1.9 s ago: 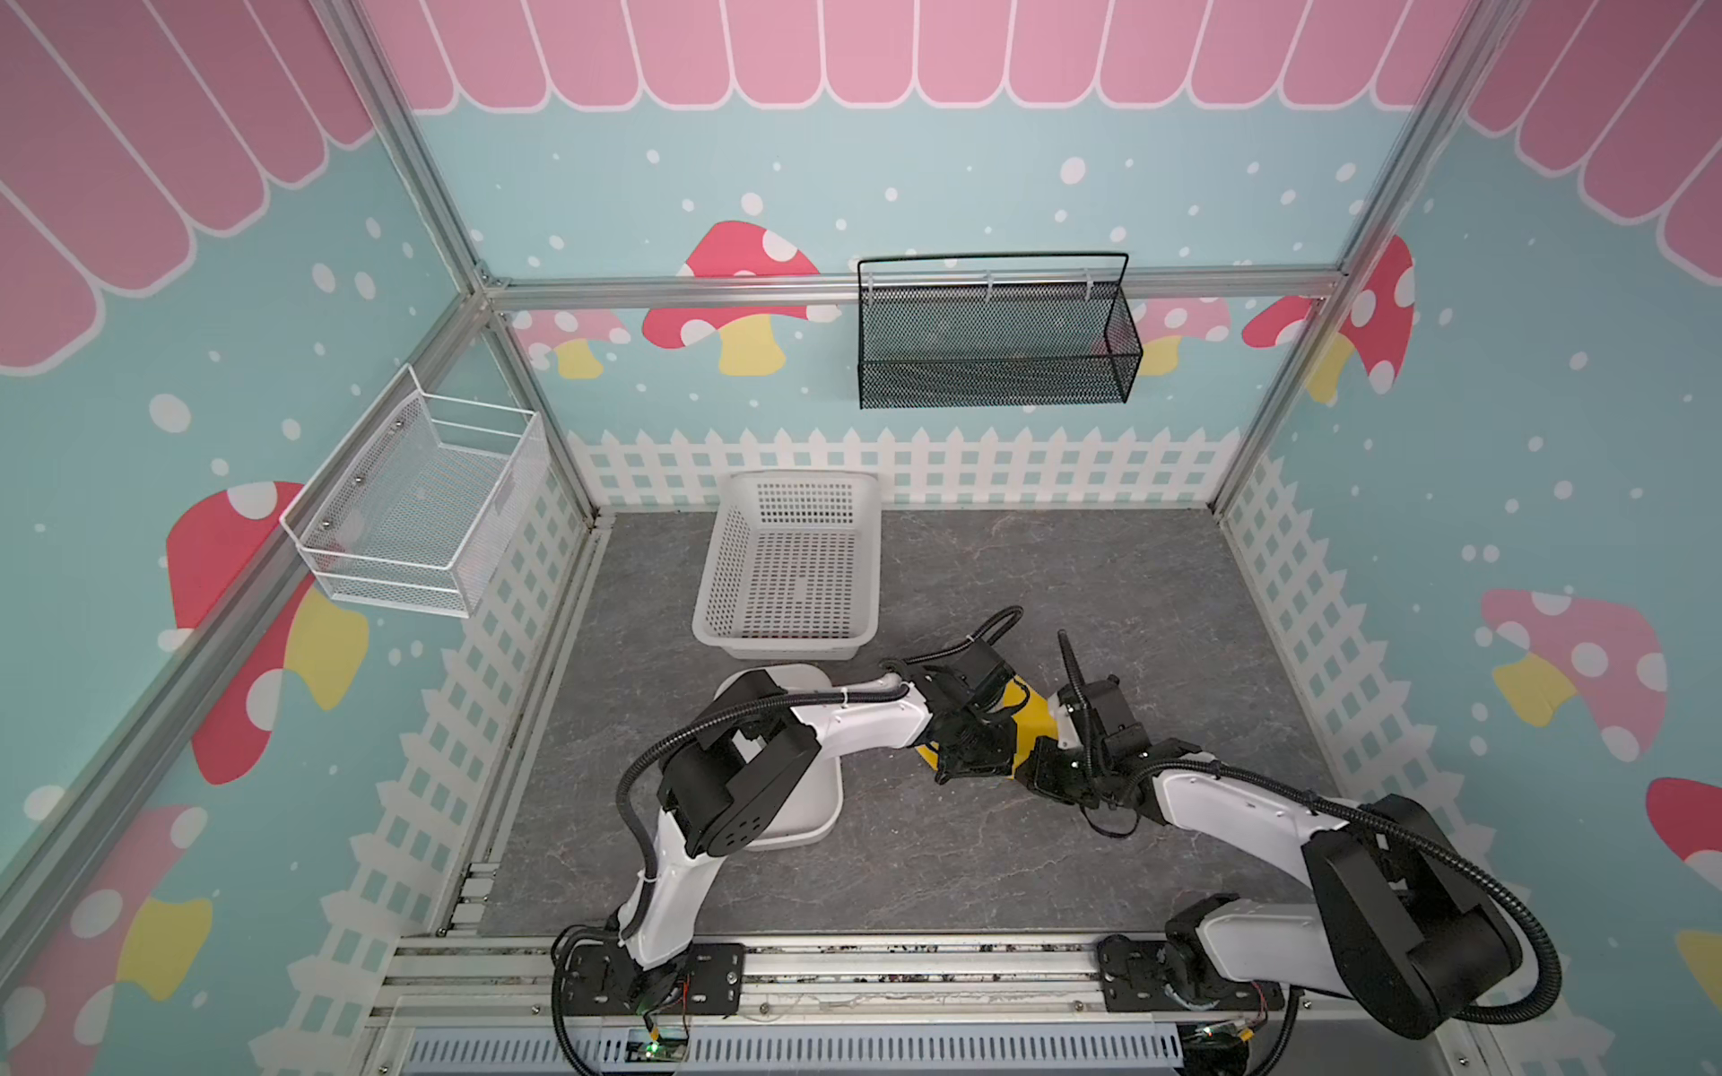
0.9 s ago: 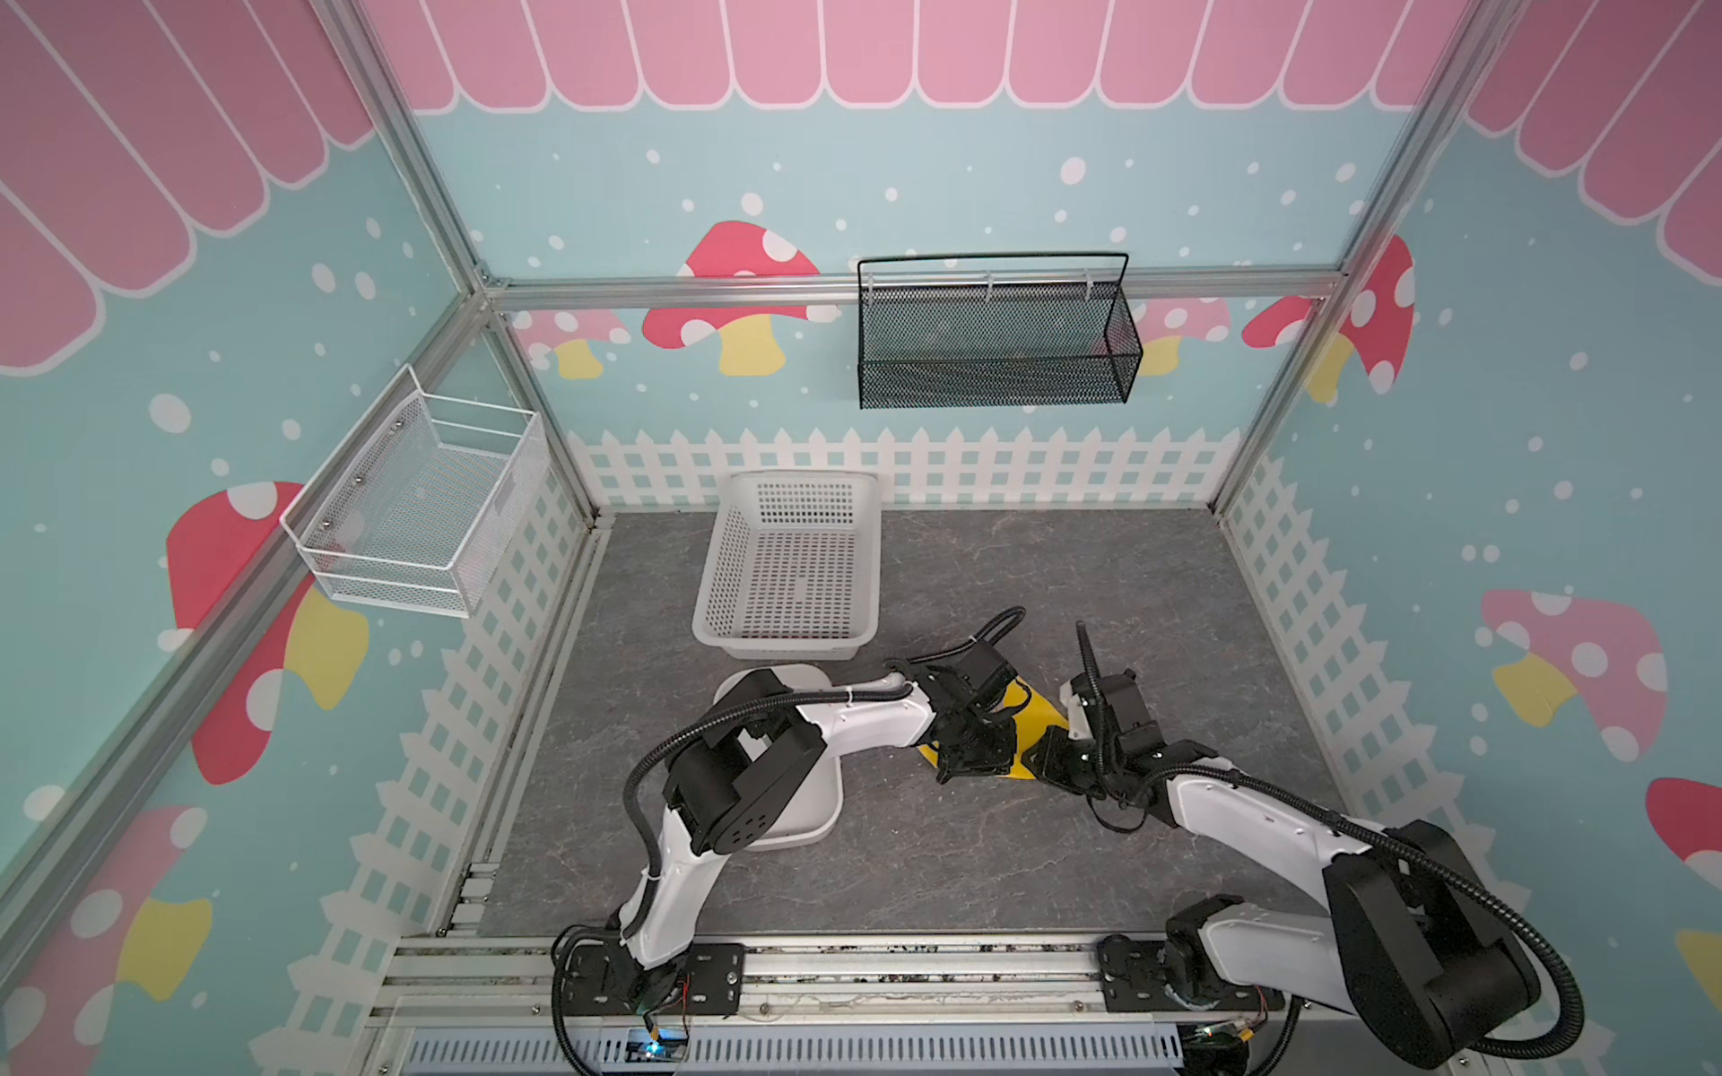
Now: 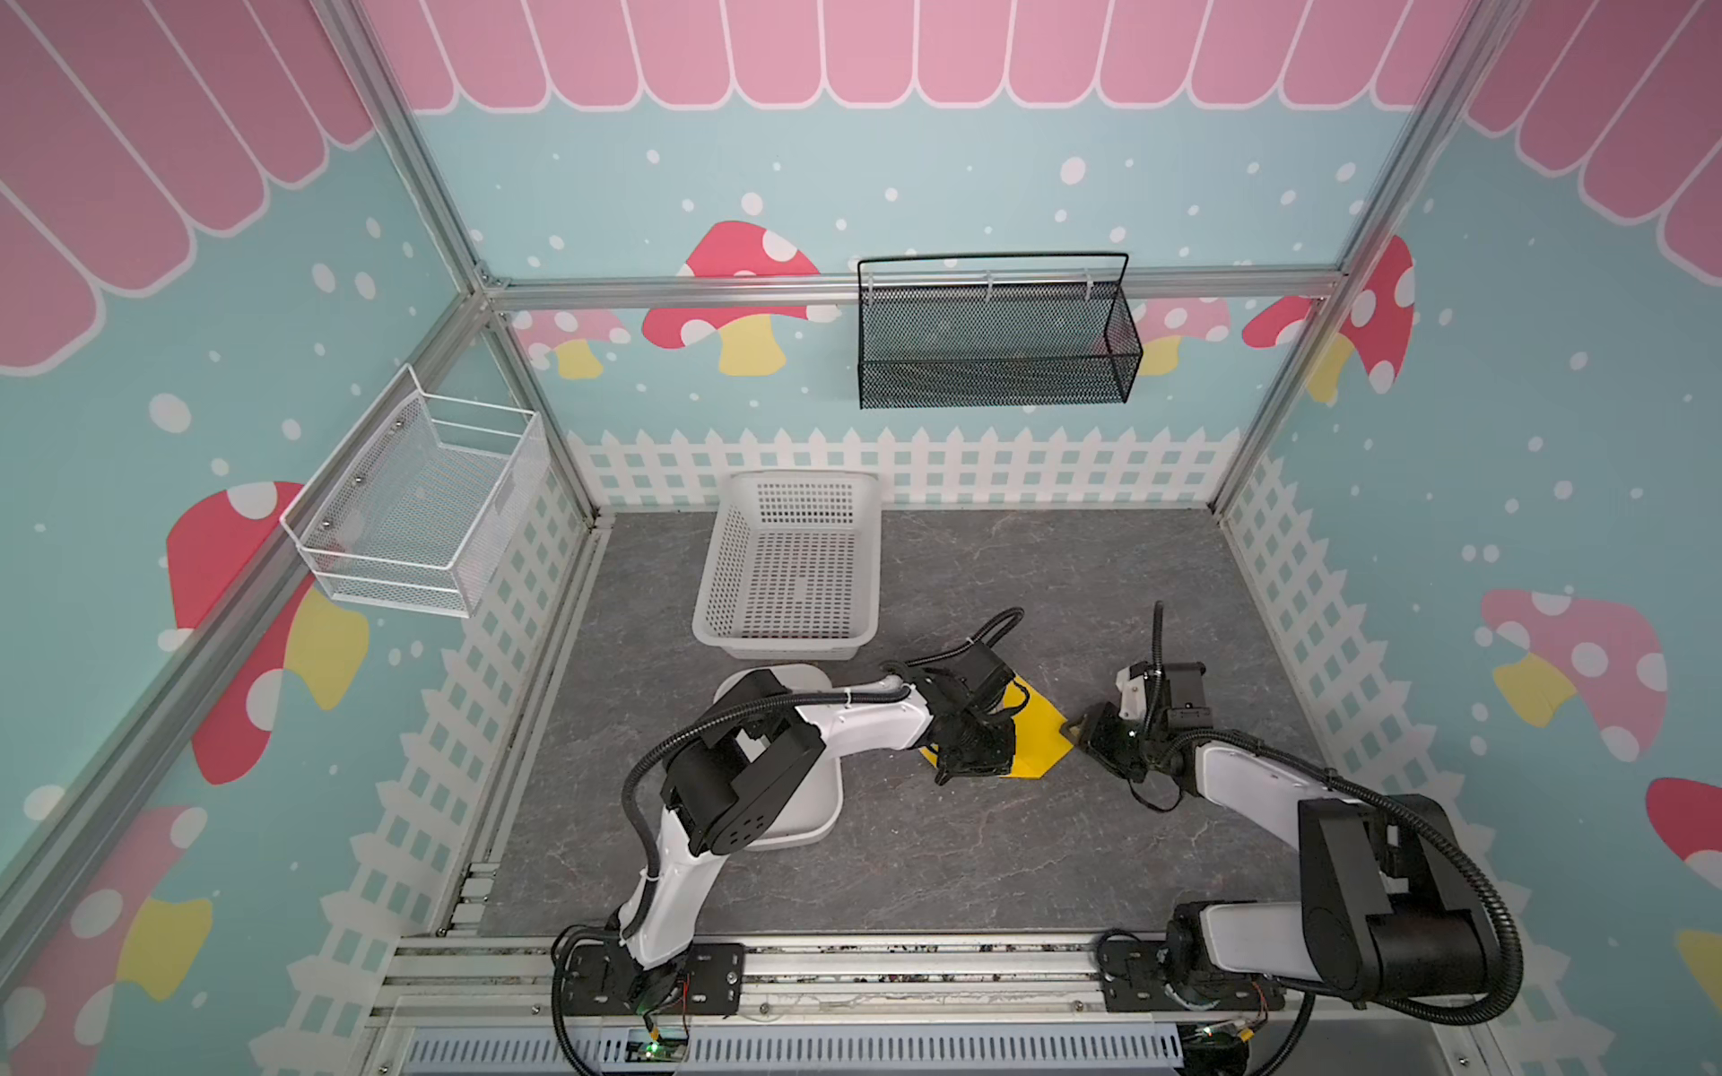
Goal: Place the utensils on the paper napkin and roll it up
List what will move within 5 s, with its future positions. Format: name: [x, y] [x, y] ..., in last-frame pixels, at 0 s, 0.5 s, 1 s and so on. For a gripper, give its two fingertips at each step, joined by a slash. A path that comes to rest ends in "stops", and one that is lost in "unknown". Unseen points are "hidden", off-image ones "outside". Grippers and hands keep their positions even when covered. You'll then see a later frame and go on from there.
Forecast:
robot's left gripper: [1006, 770]/[1009, 770] [1004, 765]/[1007, 765] [1004, 765]/[1007, 765] [1003, 766]/[1006, 765] [1002, 764]/[1004, 764] [1000, 761]/[1002, 761] [999, 762]/[1002, 761] [994, 760]/[996, 759] [973, 753]/[976, 752] [972, 753]/[974, 752] [952, 736]/[963, 732]
robot's right gripper: [1062, 729]/[1082, 744] [1038, 726]/[1054, 741] [1024, 750]/[1040, 770] [1028, 725]/[1039, 748] [1032, 724]/[1041, 738] [1037, 726]/[1041, 730] [1025, 724]/[1026, 725] [1007, 723]/[1008, 723] [1002, 723]/[1003, 723] [987, 723]/[989, 725] [974, 722]/[985, 731]

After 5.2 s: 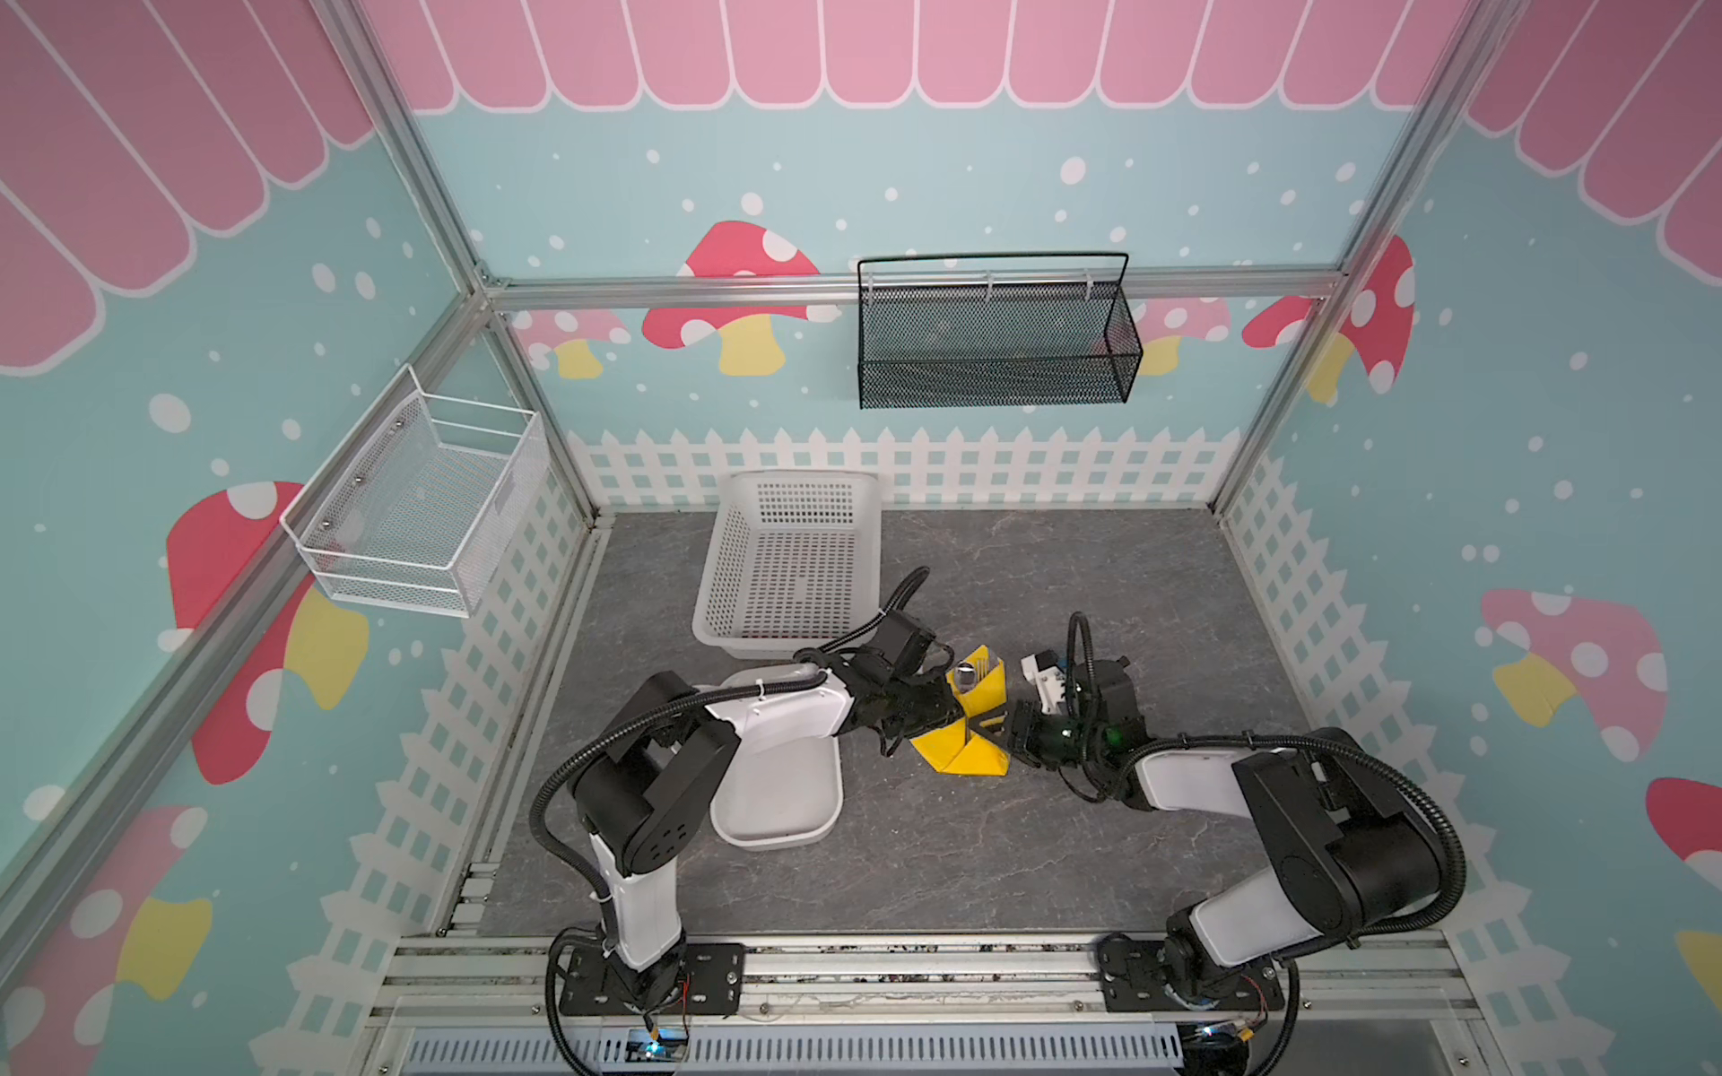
robot's right gripper: [970, 722]/[983, 732] [969, 723]/[982, 732] [969, 723]/[982, 733] [969, 723]/[982, 733] [997, 726]/[1006, 732] [998, 751]/[1001, 754] [1000, 756]/[1006, 760] [1003, 757]/[1008, 760] [988, 755]/[992, 757] stops

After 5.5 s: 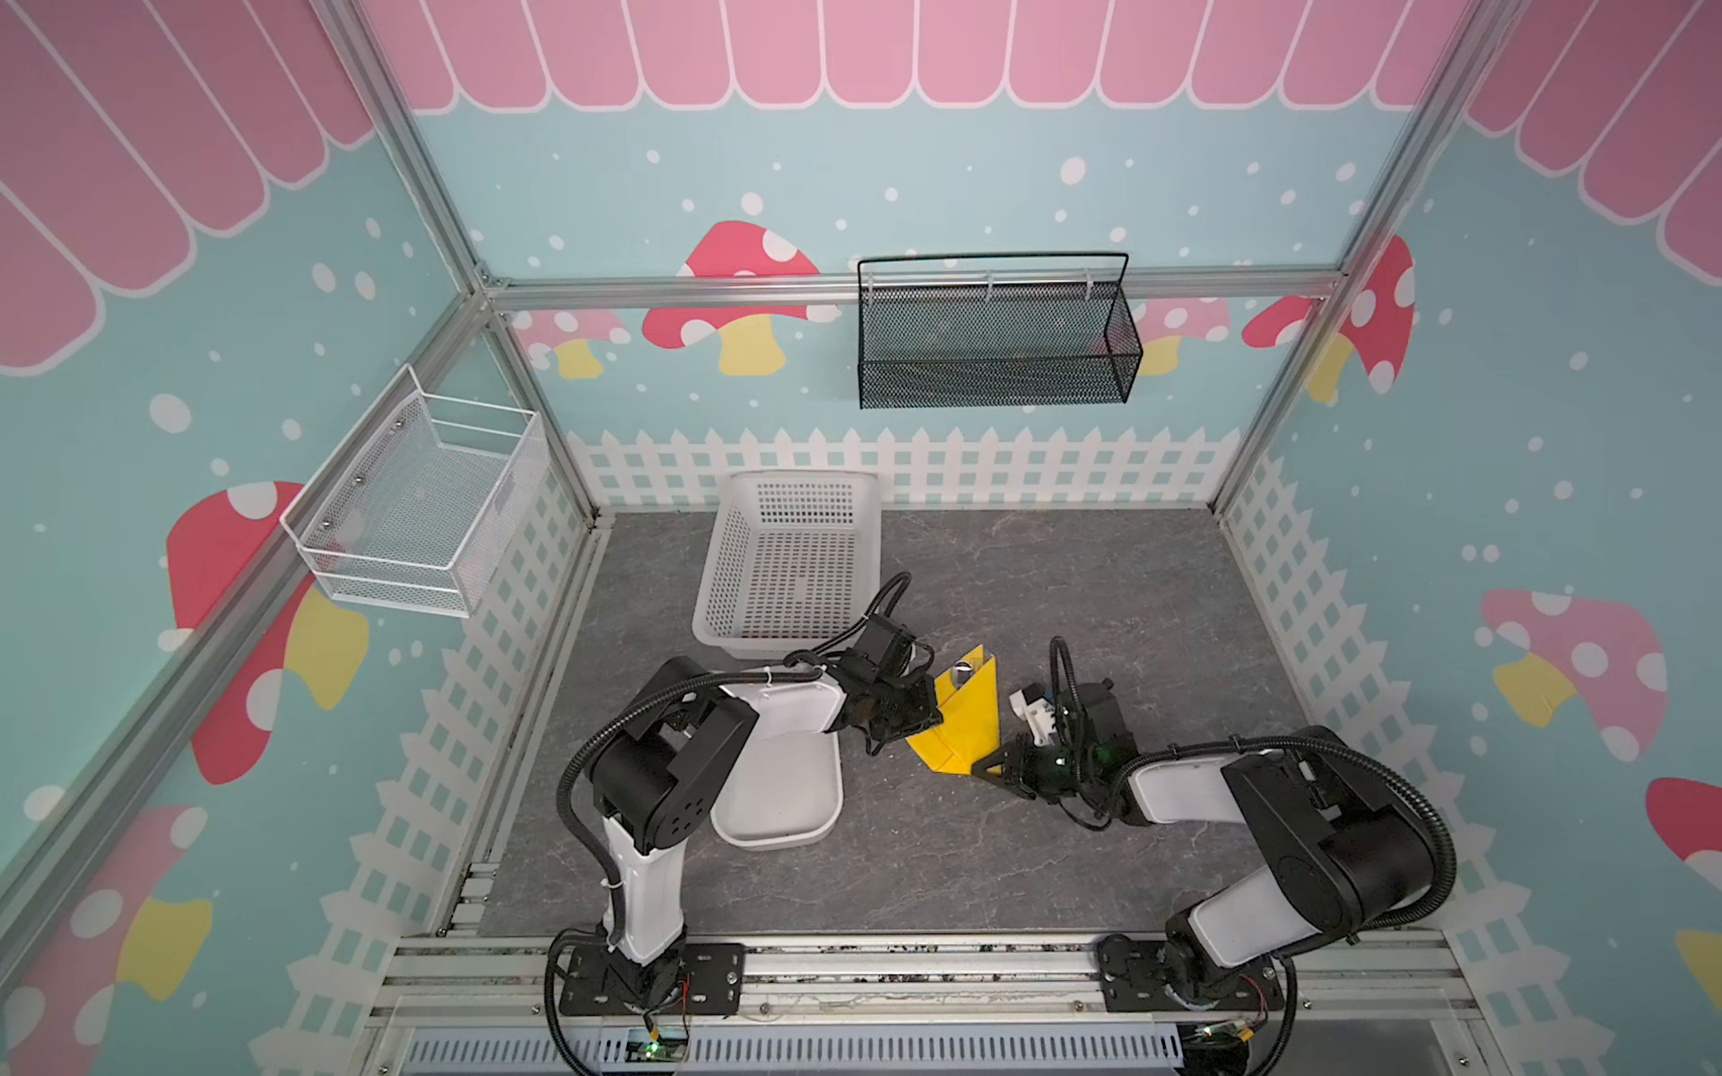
robot's left gripper: [940, 720]/[940, 720] [940, 721]/[940, 721] [940, 721]/[940, 721] [940, 721]/[940, 721] [939, 723]/[939, 723] [938, 724]/[938, 724] [938, 724]/[938, 724] [930, 724]/[945, 719] [902, 720]/[927, 712] [880, 727]/[912, 718] [897, 723]/[921, 714]
robot's right gripper: [972, 769]/[976, 771] [978, 762]/[981, 764] [988, 756]/[991, 758] [998, 739]/[1002, 741] [992, 743]/[996, 746] [966, 751]/[971, 752] stops

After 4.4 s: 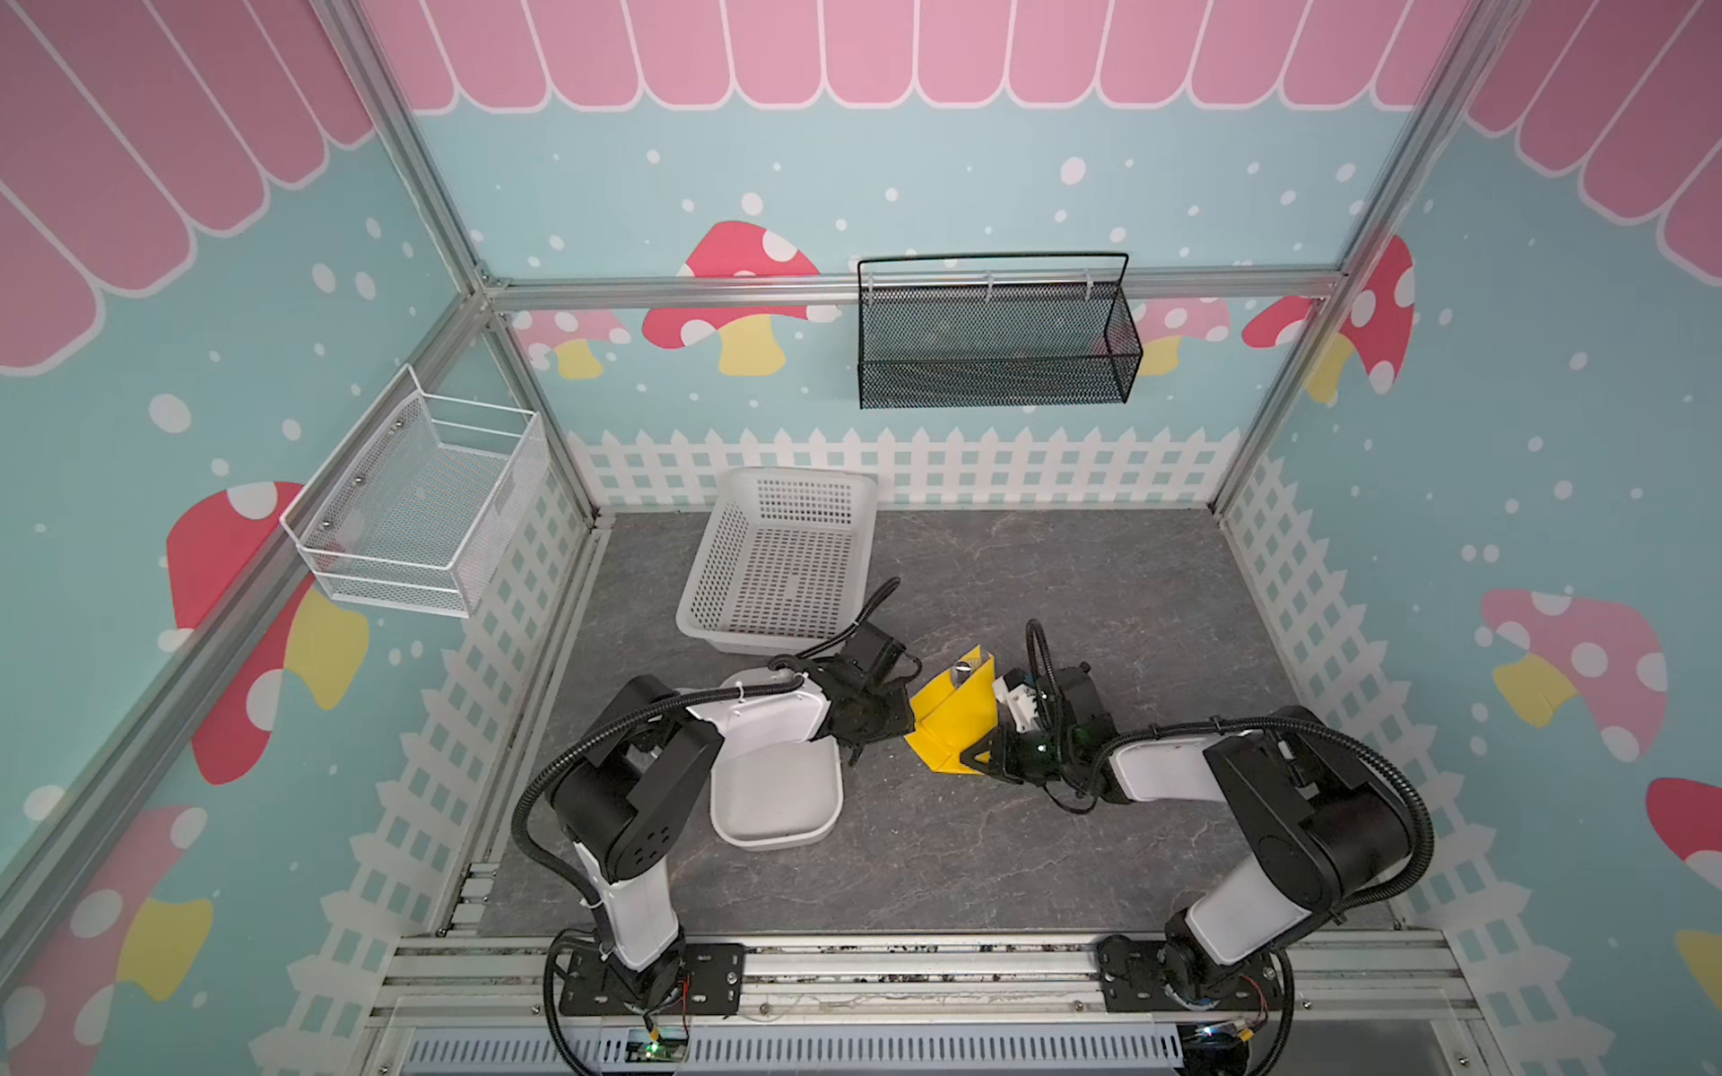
yellow paper napkin: [955, 716] [955, 716] [955, 716] [963, 716] [971, 716] [974, 714] [976, 713] [981, 713] stops
robot's left gripper: [881, 727]/[911, 718] [894, 724]/[920, 715] [906, 723]/[917, 719] [919, 717]/[919, 717] [953, 704]/[953, 704] [977, 706]/[977, 706] [985, 708]/[985, 708] [987, 708]/[987, 708] [1006, 705]/[1006, 705] stops

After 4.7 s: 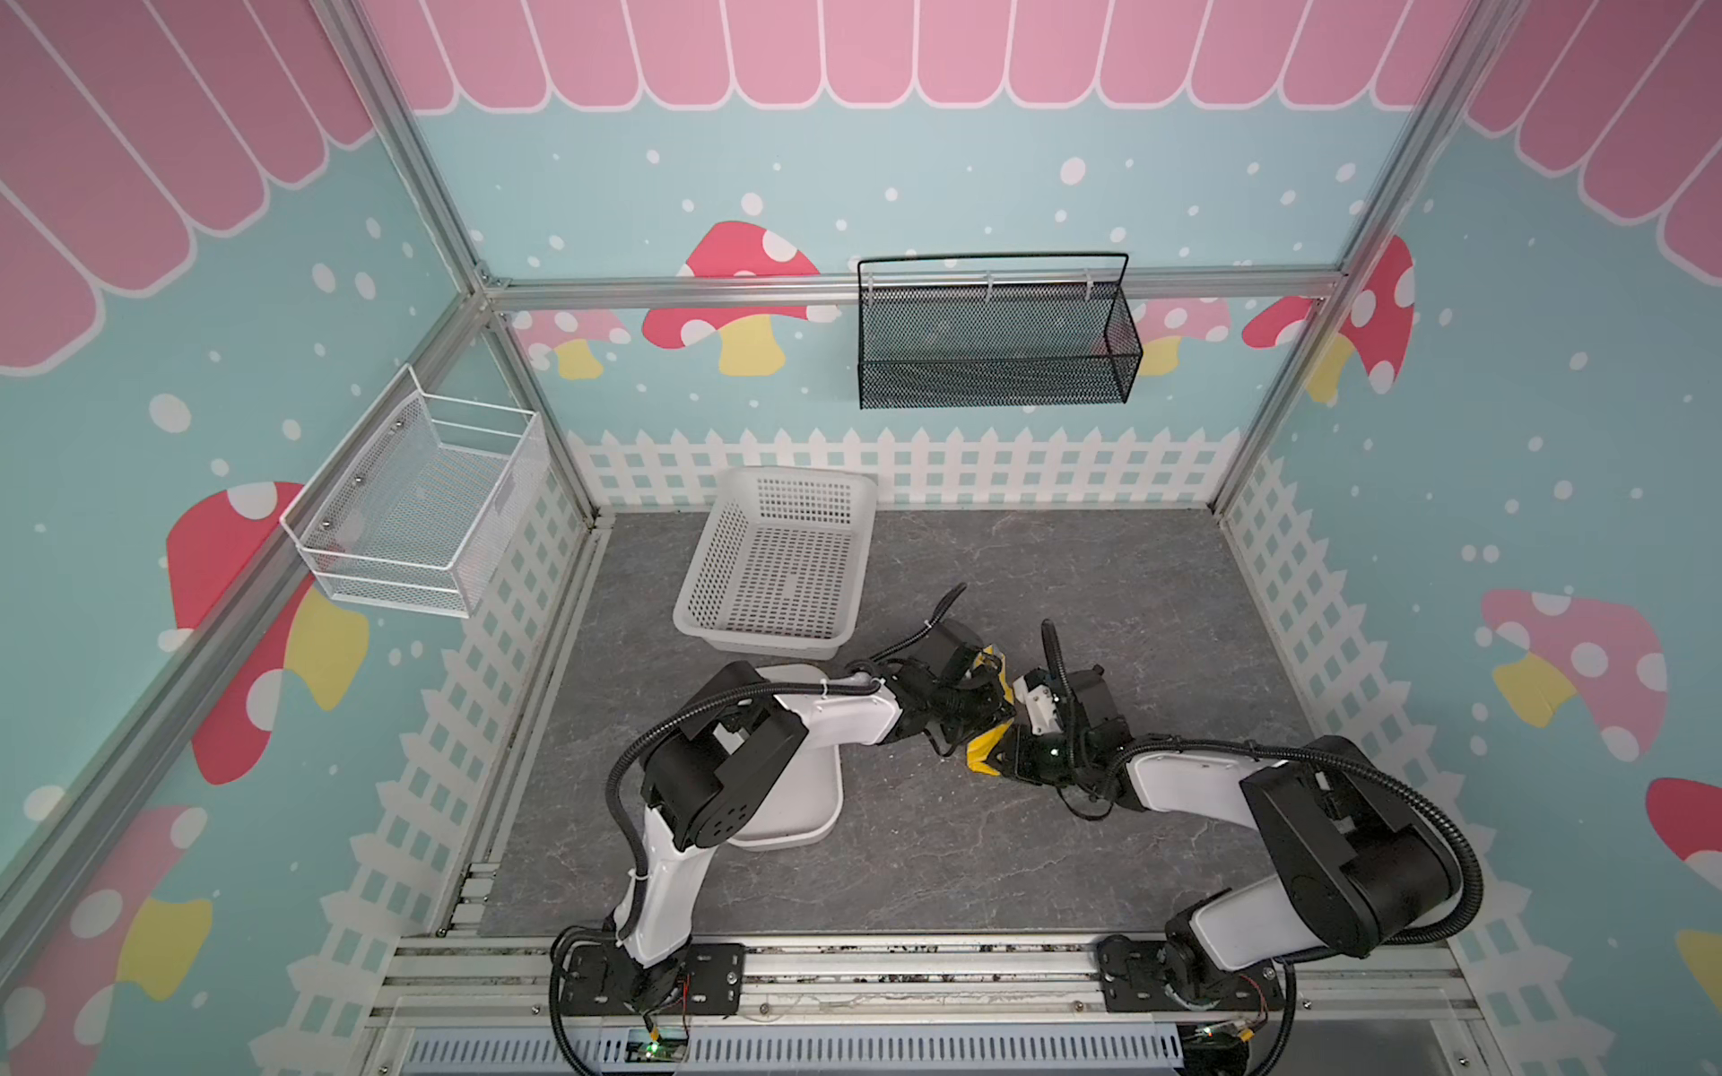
robot's right gripper: [984, 757]/[988, 758] [1006, 751]/[1012, 754] [1001, 740]/[1024, 751] [999, 729]/[1033, 735] [995, 731]/[1025, 734] [999, 739]/[1017, 741] stops

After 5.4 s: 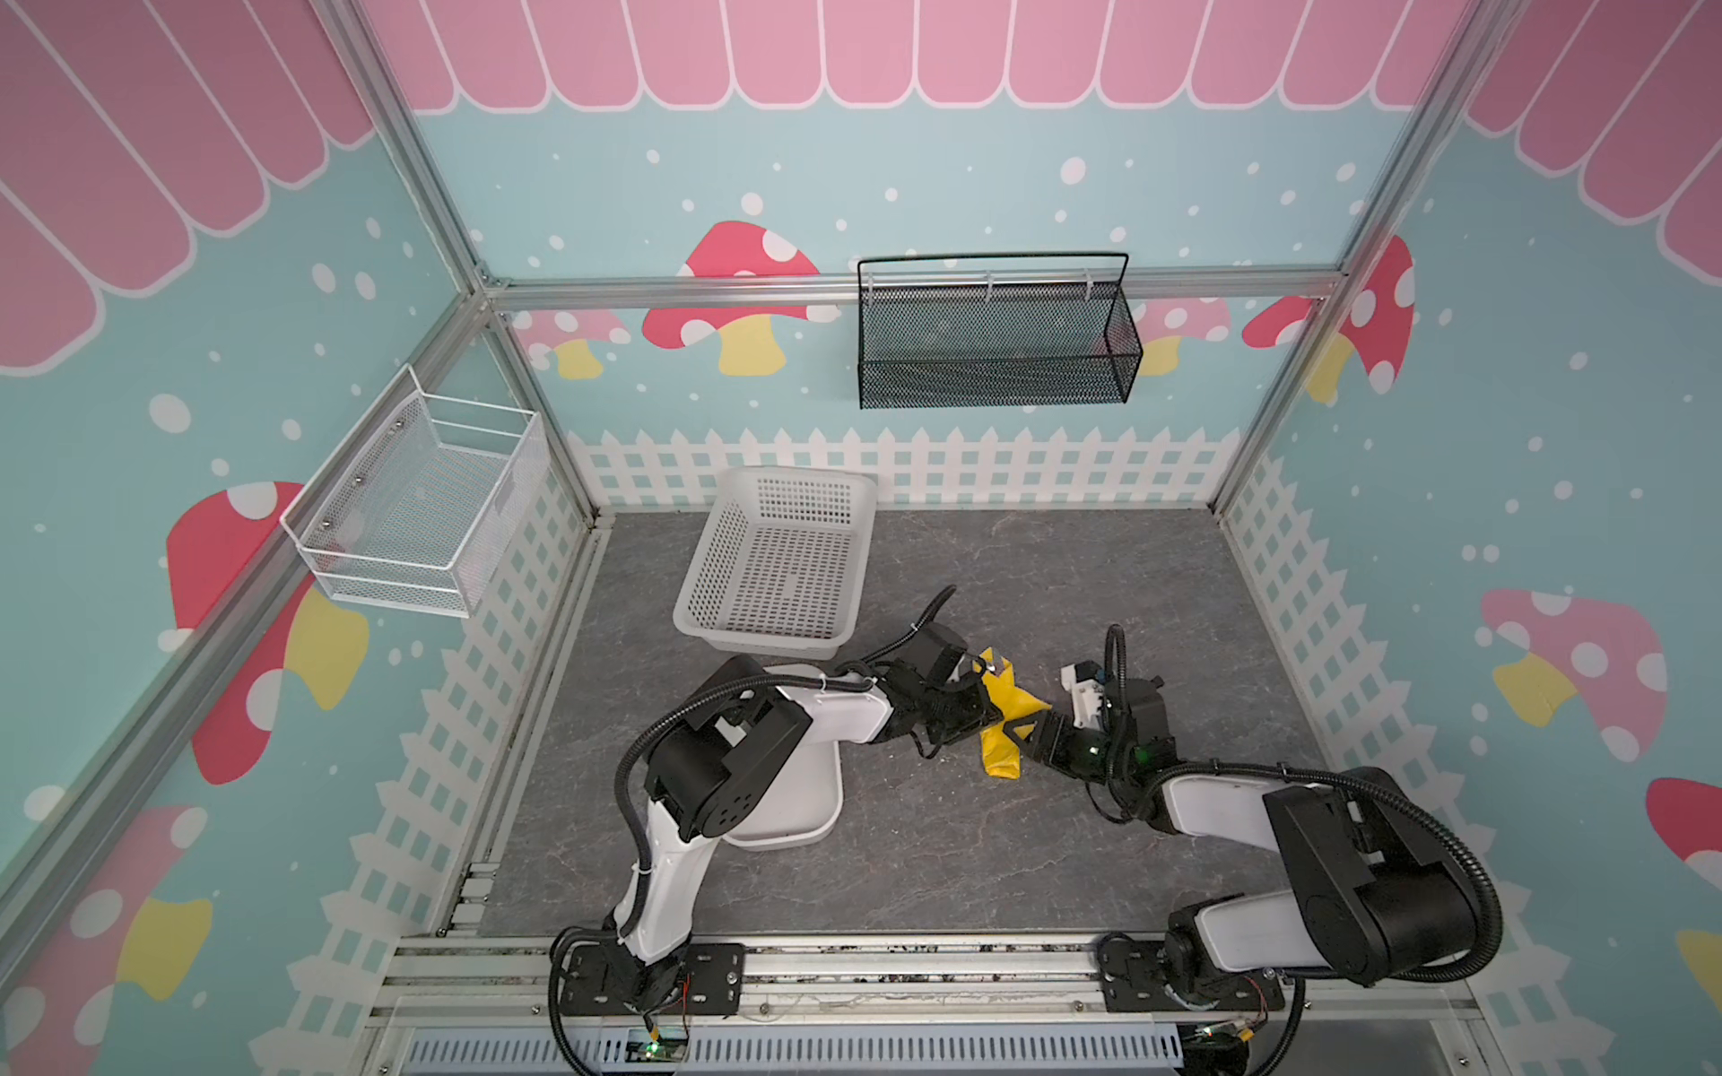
robot's left gripper: [997, 721]/[1002, 718] [997, 721]/[1003, 717] [993, 722]/[1000, 718] [1003, 754]/[1007, 752] [1002, 770]/[1006, 769] [1001, 771]/[1009, 769] [993, 726]/[1000, 722] [1000, 736]/[1002, 734] stops

